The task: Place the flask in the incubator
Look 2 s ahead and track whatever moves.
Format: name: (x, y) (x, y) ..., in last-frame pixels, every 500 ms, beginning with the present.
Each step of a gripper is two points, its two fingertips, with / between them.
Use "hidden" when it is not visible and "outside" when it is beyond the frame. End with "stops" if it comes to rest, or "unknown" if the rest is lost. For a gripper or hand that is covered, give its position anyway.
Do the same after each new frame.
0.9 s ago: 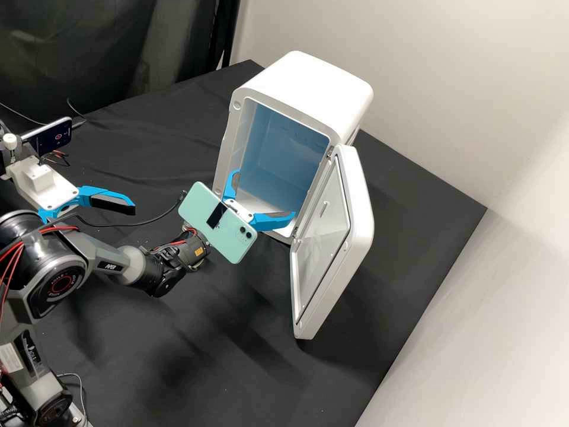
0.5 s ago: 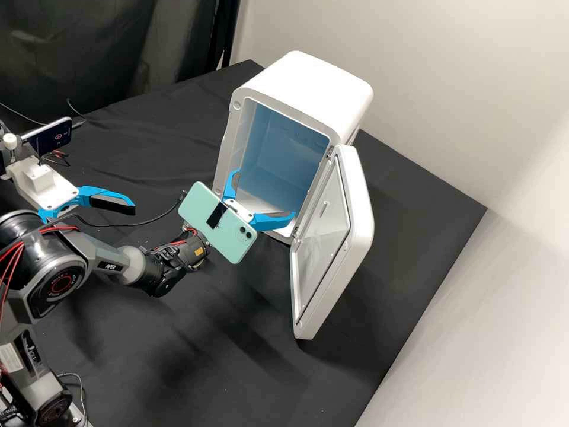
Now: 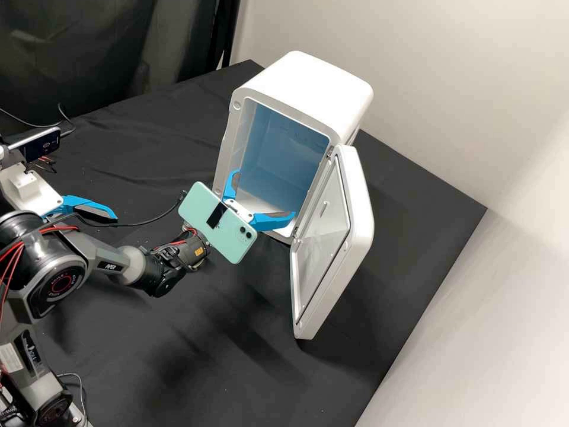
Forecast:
robot's left gripper: (33, 262)/(111, 217) (38, 262)/(111, 218) (62, 203)/(120, 165) (57, 198)/(114, 160) (56, 216)/(113, 183)

